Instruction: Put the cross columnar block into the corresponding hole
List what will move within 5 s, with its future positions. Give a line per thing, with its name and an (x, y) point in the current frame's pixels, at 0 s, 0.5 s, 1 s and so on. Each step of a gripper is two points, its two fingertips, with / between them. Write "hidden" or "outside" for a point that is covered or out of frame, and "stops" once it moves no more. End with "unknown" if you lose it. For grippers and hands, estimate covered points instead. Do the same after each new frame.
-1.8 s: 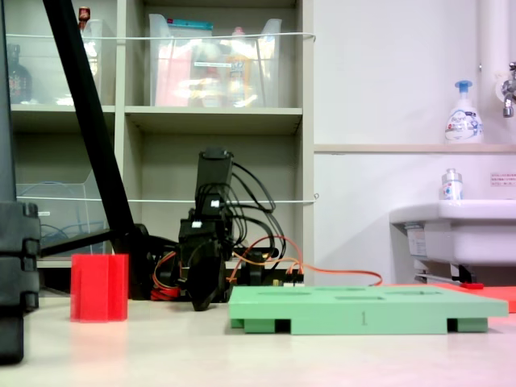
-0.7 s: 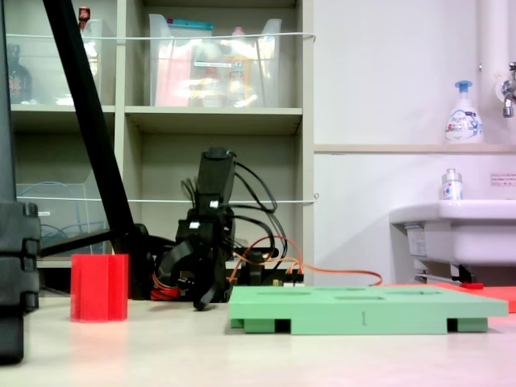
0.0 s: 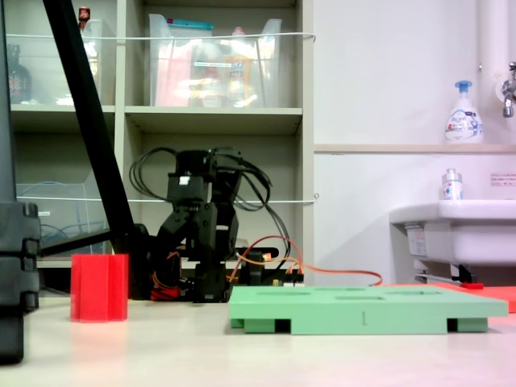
gripper: (188, 281)/(203, 281) (181, 241)/(208, 239) (174, 224)/(227, 214) (175, 225)/(220, 213) (173, 214)/(211, 205) (164, 214)/(183, 208) (153, 222)/(155, 220) (153, 221)/(158, 216) (153, 224)/(163, 220) (153, 233)/(162, 237) (158, 240)/(168, 254)

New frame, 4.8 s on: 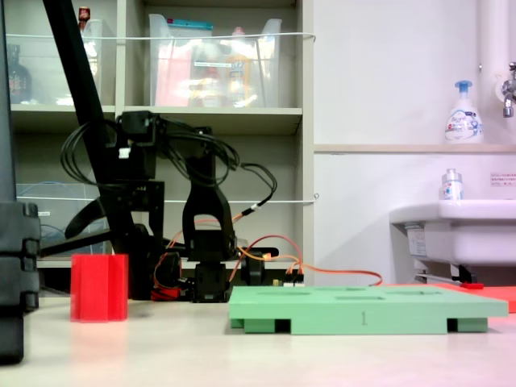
gripper: (156, 238)/(165, 248) (158, 243)/(168, 259) (158, 252)/(167, 268) (162, 251)/(172, 267) (163, 254)/(172, 267) (165, 252)/(177, 261) (162, 252)/(171, 261) (152, 249)/(160, 251) (148, 249)/(157, 247) (141, 259)/(153, 256) (139, 274)/(152, 275)

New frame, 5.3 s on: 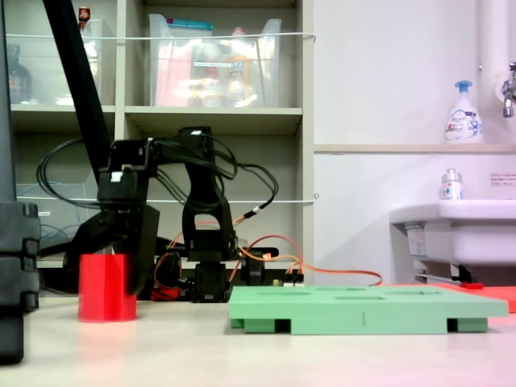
red cross-shaped block: (107, 288) (109, 287) (111, 286) (116, 284) (124, 278) (144, 254) (171, 223) (205, 205) (245, 201) (277, 198) (310, 196)
gripper: (140, 278)/(155, 281) (142, 283)/(160, 288) (147, 285)/(163, 290) (148, 280)/(165, 283) (151, 273)/(169, 272) (167, 242)/(191, 234) (180, 231)/(211, 220) (195, 215)/(237, 201) (223, 212)/(273, 197) (251, 210)/(305, 195) (272, 211)/(326, 198)

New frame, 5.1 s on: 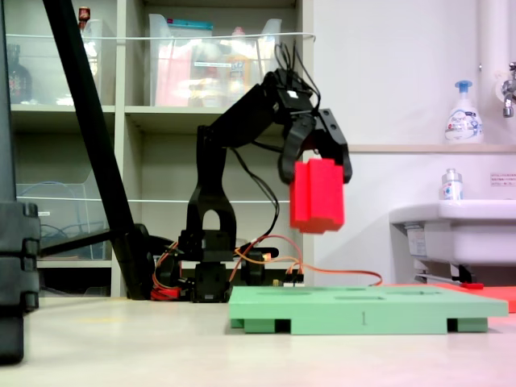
red cross-shaped block: (317, 195) (336, 193) (355, 191) (372, 197) (386, 212) (399, 229) (403, 250) (407, 262) stops
gripper: (275, 206)/(329, 192) (284, 191)/(336, 174) (307, 198)/(358, 179) (325, 222)/(378, 203) (343, 230)/(394, 213) (349, 238)/(399, 224) (349, 256)/(400, 244) (353, 269)/(405, 256) (355, 276)/(408, 263) (356, 280)/(409, 267) (357, 283)/(410, 271)

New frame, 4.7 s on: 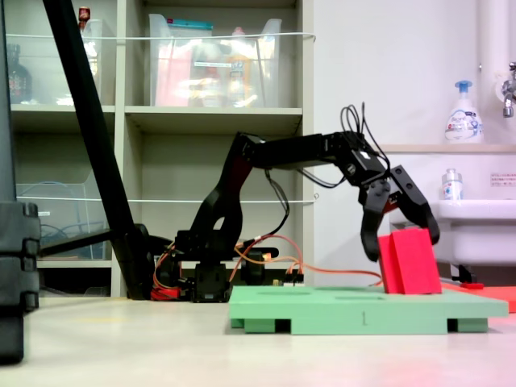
red cross-shaped block: (410, 264) (410, 264) (410, 264) (410, 264) (410, 264) (409, 264) (408, 265) (408, 267) (409, 273) (410, 280) (410, 280)
gripper: (356, 282)/(409, 269) (357, 283)/(410, 271) (360, 282)/(412, 270) (360, 281)/(412, 269) (360, 279)/(412, 268) (359, 279)/(411, 268) (350, 289)/(405, 278) (344, 299)/(400, 289) (339, 300)/(395, 289) stops

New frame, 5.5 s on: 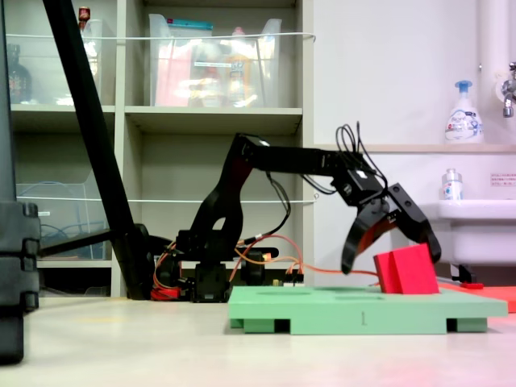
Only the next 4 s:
gripper: (312, 297)/(394, 278) (280, 263)/(369, 241) (251, 252)/(339, 228) (240, 216)/(285, 191) (223, 233)/(241, 197) (209, 323)/(211, 297) (210, 345)/(213, 320) stops

